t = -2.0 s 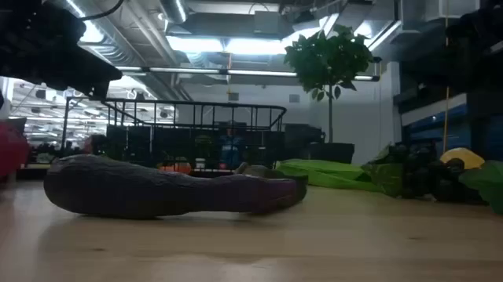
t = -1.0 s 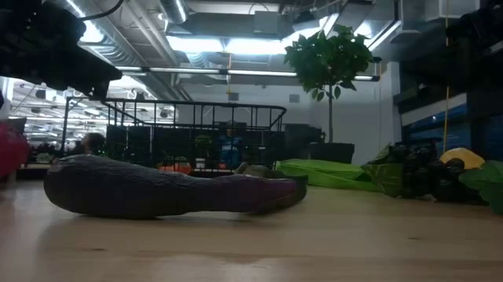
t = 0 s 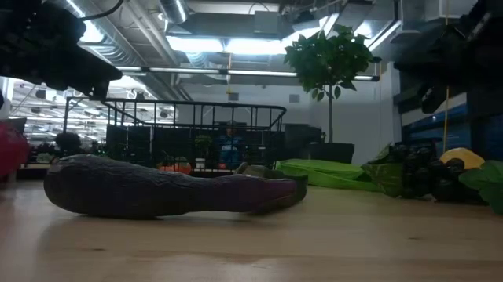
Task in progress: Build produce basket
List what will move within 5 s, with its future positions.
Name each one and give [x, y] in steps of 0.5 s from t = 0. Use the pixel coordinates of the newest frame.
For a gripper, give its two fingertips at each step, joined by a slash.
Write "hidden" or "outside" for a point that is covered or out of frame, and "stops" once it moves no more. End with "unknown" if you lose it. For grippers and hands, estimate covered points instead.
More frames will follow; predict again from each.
robot's left gripper: [120, 71]/[117, 70] [120, 71]/[117, 70] [120, 71]/[117, 70] [120, 71]/[117, 70] [120, 71]/[117, 70] [120, 71]/[117, 70] [120, 71]/[117, 70] [120, 71]/[117, 70] [120, 71]/[117, 70] [121, 62]/[119, 60] [123, 48]/[121, 46]
robot's right gripper: [393, 68]/[392, 69] [391, 50]/[391, 51] [406, 17]/[406, 18] outside [402, 21]/[402, 22] [391, 25]/[391, 25] [389, 54]/[389, 54] [388, 55]/[388, 55] [396, 52]/[396, 54] [396, 64]/[389, 74] [392, 90]/[395, 98]

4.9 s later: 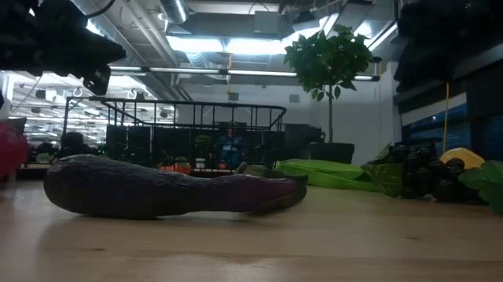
yellow starfruit: [462, 164] [462, 164] [462, 164] [463, 164] [414, 144] [332, 109] [250, 74] [223, 126] [218, 159] stops
robot's right gripper: [395, 85]/[397, 94] [433, 140]/[445, 143] [449, 161]/[464, 161] [453, 172]/[462, 170] [435, 153]/[436, 152] [322, 52]/[322, 53] [240, 40]/[240, 41] [230, 67]/[235, 70] [265, 45]/[268, 51] [395, 61]/[393, 68] [442, 114]/[438, 111]

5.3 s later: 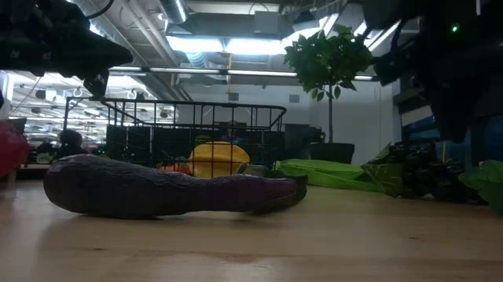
dark grape bunch: [422, 173] [421, 173] [420, 173] [419, 173] [417, 173] [325, 28] [275, 20] [238, 56] [218, 97] [200, 158] [200, 158]
robot's right gripper: [455, 148]/[446, 143] [417, 125]/[412, 126] [420, 162]/[416, 164] [411, 192]/[411, 193] [407, 192]/[408, 193] [309, 45]/[309, 46] [254, 7]/[255, 8] [229, 68]/[231, 69] [221, 63]/[229, 69] [224, 69]/[235, 75] [240, 30]/[224, 55]

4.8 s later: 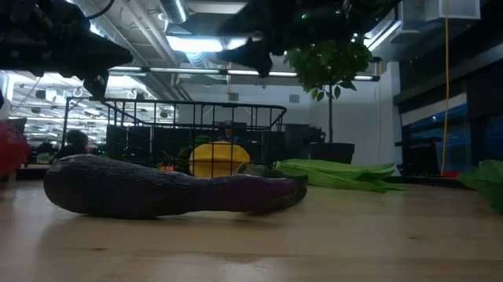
dark green cucumber: [272, 188] [272, 188] [272, 188] [270, 188] [269, 188] [267, 187] [265, 183] [255, 158] [222, 64] [211, 43] [182, 97]
robot's right gripper: [217, 35]/[216, 57] [270, 100]/[255, 110] [305, 155]/[273, 157] [303, 207]/[270, 197] [297, 208]/[270, 201] [293, 205]/[272, 202] [288, 206]/[281, 205] [284, 191]/[282, 191] [243, 72]/[244, 72] [225, 56]/[226, 55] [199, 60]/[202, 63]

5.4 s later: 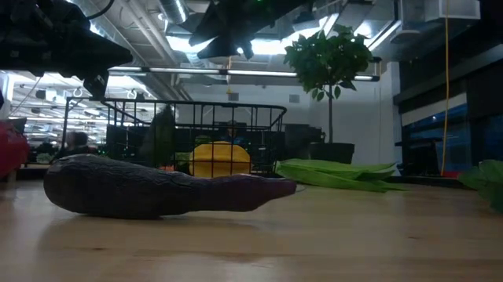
dark green cucumber: [159, 141] [152, 168] stops
carrot with green leaves: [492, 186] [492, 186] [492, 186] [492, 186] [492, 186] [492, 186] [475, 193] [412, 192] [373, 188] [338, 183] [332, 184]
robot's right gripper: [191, 48]/[199, 58] [199, 61]/[211, 74] [264, 68]/[272, 75] [365, 84]/[364, 86] outside outside [494, 197]/outside [409, 194]/[406, 200] [412, 172]/[402, 172] [347, 162]/[359, 166] [330, 121]/[319, 141]

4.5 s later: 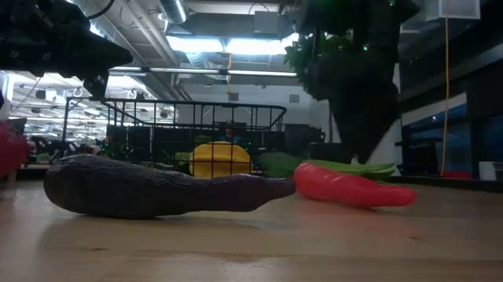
carrot with green leaves: [338, 183] [332, 184] [335, 183] [339, 183] [340, 183] [341, 183] [342, 183] [343, 183] [341, 171] [328, 112] [302, 65]
robot's right gripper: [347, 162]/[359, 166] [330, 121]/[319, 141] [371, 200]/[357, 208] [436, 213]/[422, 210] [465, 183]/[451, 174] [363, 172]/[354, 166] [351, 177]/[343, 169] [356, 204]/[349, 195] [354, 205]/[354, 202] [388, 142]/[388, 139] [314, 68]/[317, 65]

